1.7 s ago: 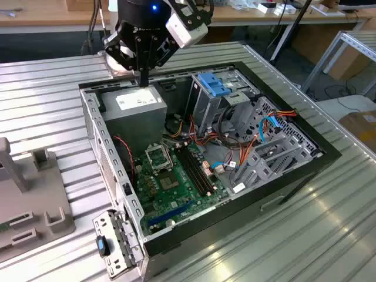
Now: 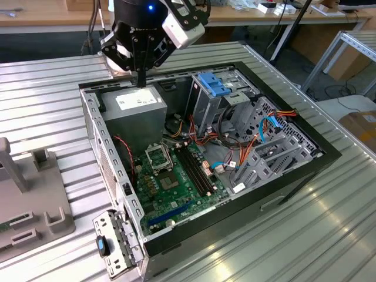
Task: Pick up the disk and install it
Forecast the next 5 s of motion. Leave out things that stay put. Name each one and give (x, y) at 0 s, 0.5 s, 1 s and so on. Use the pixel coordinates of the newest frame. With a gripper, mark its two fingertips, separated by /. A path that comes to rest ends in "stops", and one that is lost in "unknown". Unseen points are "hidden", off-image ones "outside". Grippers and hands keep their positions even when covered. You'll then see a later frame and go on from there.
gripper: (140, 85)/(140, 85) (139, 86)/(139, 86) (139, 86)/(139, 86) (138, 86)/(137, 86) (135, 86)/(135, 86) (129, 87)/(129, 87) (123, 89)/(122, 89) (119, 89)/(119, 89) (117, 90)/(116, 90) (114, 90)/(113, 90) (111, 91)/(111, 91)

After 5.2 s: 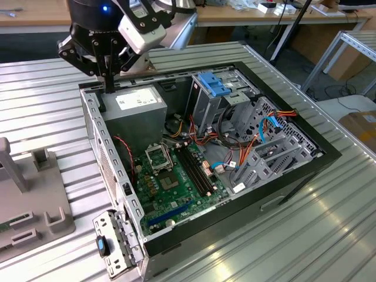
gripper: (110, 91)/(110, 91) (103, 92)/(102, 92) (95, 94)/(95, 94) (87, 95)/(87, 95) (80, 96)/(80, 96) (73, 98)/(73, 98) (62, 100)/(61, 100) (44, 103)/(43, 103) (34, 105)/(33, 105) (24, 107)/(24, 107) (20, 107)/(19, 108)

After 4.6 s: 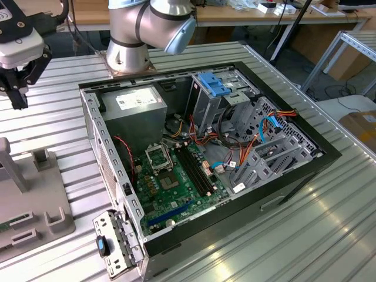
gripper: (23, 107)/(22, 107) (19, 108)/(18, 108) (12, 109)/(12, 109) (7, 110)/(6, 110) (2, 111)/(2, 111) (1, 111)/(0, 111) outside outside outside outside outside

